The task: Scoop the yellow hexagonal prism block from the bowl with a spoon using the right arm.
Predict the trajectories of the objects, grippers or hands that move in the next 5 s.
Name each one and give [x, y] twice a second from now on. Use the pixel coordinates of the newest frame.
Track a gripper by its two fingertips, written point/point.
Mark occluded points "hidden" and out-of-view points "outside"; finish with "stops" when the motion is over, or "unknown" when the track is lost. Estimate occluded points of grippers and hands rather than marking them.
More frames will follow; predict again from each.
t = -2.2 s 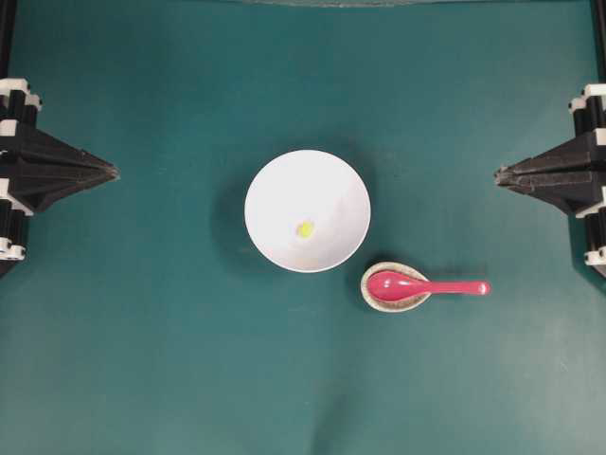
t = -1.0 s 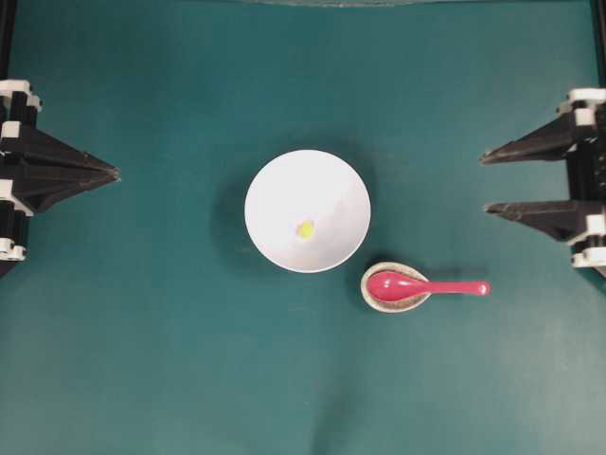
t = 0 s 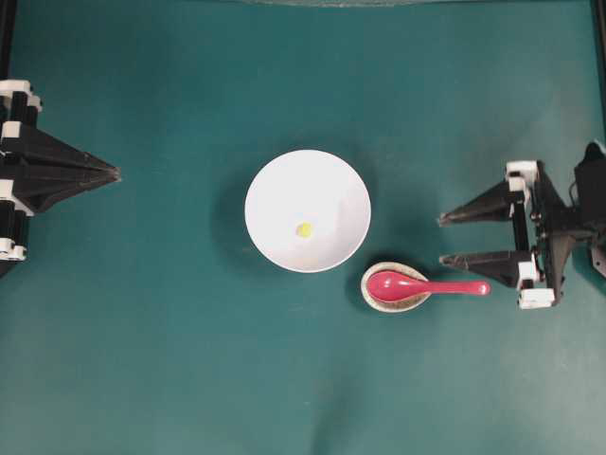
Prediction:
robot's right gripper: [454, 268]/[448, 207] [451, 295]/[447, 236] [452, 310]/[447, 252] [448, 314]/[445, 259] [448, 313]/[445, 258] [451, 309]/[448, 259] [451, 310]/[448, 262] [449, 310]/[446, 264] [448, 308]/[445, 266] [447, 308]/[445, 266] [447, 303]/[445, 270]

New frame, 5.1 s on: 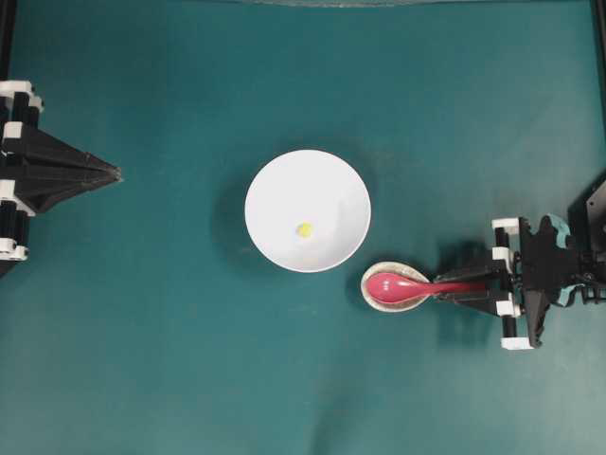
red spoon: [423, 287] [422, 287] [413, 265] [399, 243] [386, 224] [376, 219] [366, 214] [358, 215] [348, 217] [334, 214] [320, 210]
yellow hexagonal block: [305, 229] [305, 229] [305, 229] [305, 229] [305, 229] [305, 229] [305, 229] [305, 229] [303, 227] [291, 217] [280, 206]
robot's left gripper: [111, 170]/[110, 180] [112, 170]/[111, 179] [114, 171]/[114, 180] [120, 176]/[119, 185] [126, 178]/[125, 188] [135, 181]/[134, 190] [134, 180]/[133, 189] [134, 172]/[133, 181] stops
robot's right gripper: [446, 303]/[445, 270] [448, 304]/[444, 269] [439, 283]/[437, 248] [424, 259]/[423, 224] [412, 230]/[412, 195] [389, 224]/[389, 191] [376, 217]/[378, 186] [373, 220]/[377, 190] [370, 228]/[374, 198] [357, 229]/[361, 200] [335, 222]/[340, 193]

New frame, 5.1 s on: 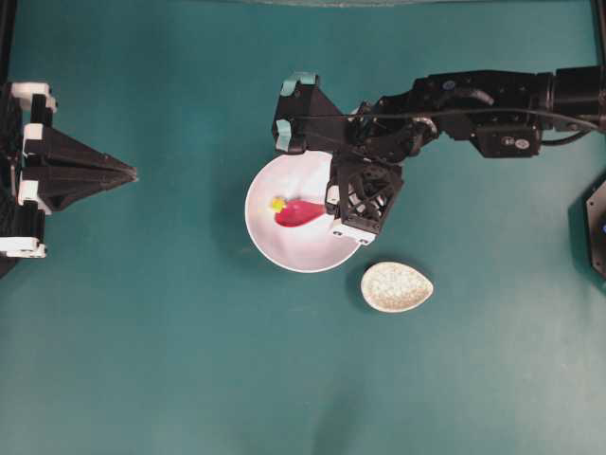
red spoon: [317, 209] [308, 205] [304, 196] [307, 191] [309, 185] [310, 179] [311, 173] [311, 169] [312, 168] [315, 170] [322, 171]
yellow hexagonal block: [277, 204] [268, 196] [291, 199] [284, 193] [284, 187] [284, 182] [283, 176] [282, 171] [284, 171] [286, 172] [293, 174]
robot's right gripper: [330, 219]/[335, 190] [326, 212]/[331, 183] [324, 206]/[330, 178] [326, 202]/[333, 173] [328, 195]/[335, 165] [331, 188]/[338, 156] [333, 183]/[339, 151] [335, 178]/[341, 146] [337, 177]/[343, 145] [339, 179]/[344, 147] [346, 180]/[352, 148]

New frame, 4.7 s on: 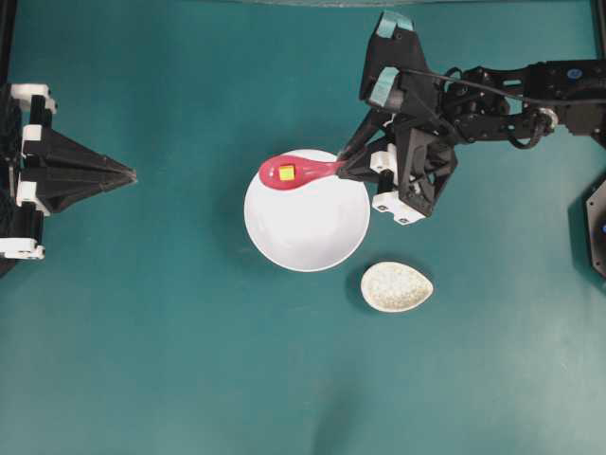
red spoon: [315, 171] [326, 172] [328, 173] [330, 176] [336, 181] [356, 184] [380, 193] [421, 231] [430, 266] [425, 276] [421, 284]
yellow hexagonal block: [287, 173] [297, 174] [299, 176] [298, 178] [294, 182] [293, 189] [295, 199] [312, 226] stops
robot's right gripper: [340, 180]/[345, 147] [350, 181]/[355, 149] [353, 182]/[358, 150] [353, 182]/[358, 151] [354, 178]/[358, 155] [356, 179]/[359, 157] [403, 190]/[405, 166] [448, 232]/[450, 211] [451, 266]/[453, 246] [445, 279]/[448, 259] [441, 290]/[448, 246]

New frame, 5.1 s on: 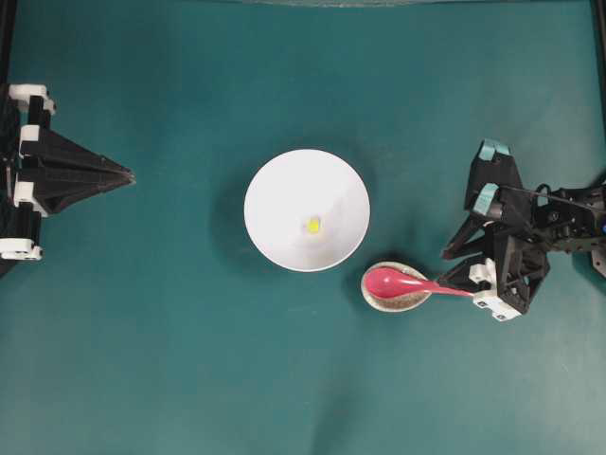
robot's right gripper: [441, 291]/[448, 245] [437, 284]/[434, 230] [454, 292]/[439, 233] [461, 295]/[444, 236] [465, 299]/[447, 241] [459, 290]/[446, 236] [457, 295]/[450, 242] [451, 306]/[447, 254] [447, 312]/[445, 261] [450, 314]/[446, 263] [449, 312]/[446, 266]

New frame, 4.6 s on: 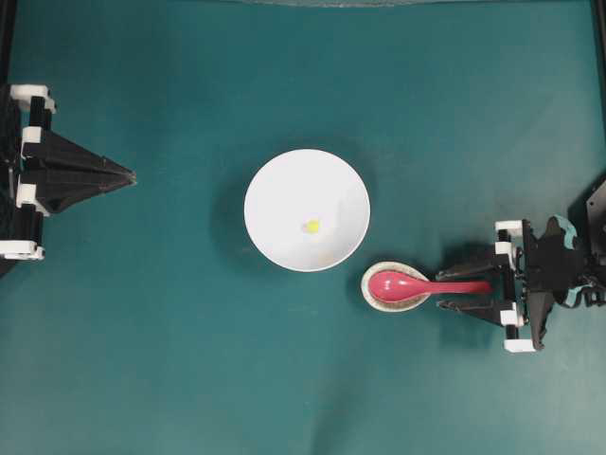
red spoon: [424, 287] [424, 287] [426, 277] [428, 266] [424, 251] [410, 224] [385, 201] [359, 201] [352, 204] [357, 209] [356, 217]
robot's left gripper: [130, 173]/[130, 183] [130, 174]/[130, 183] [130, 173]/[130, 183] [129, 172]/[128, 182] [126, 171]/[125, 180] [125, 170]/[125, 180] [126, 171]/[126, 180] [127, 172]/[127, 182] [129, 166]/[129, 175] [132, 159]/[132, 168] [131, 159]/[131, 168]
robot's right gripper: [449, 313]/[446, 264] [449, 312]/[446, 266] [448, 307]/[446, 270] [452, 301]/[450, 267] [448, 268]/[448, 232] [433, 238]/[434, 203] [409, 202]/[412, 169] [361, 213]/[364, 182] [361, 209]/[367, 180] [372, 213]/[379, 184] [367, 221]/[374, 192]

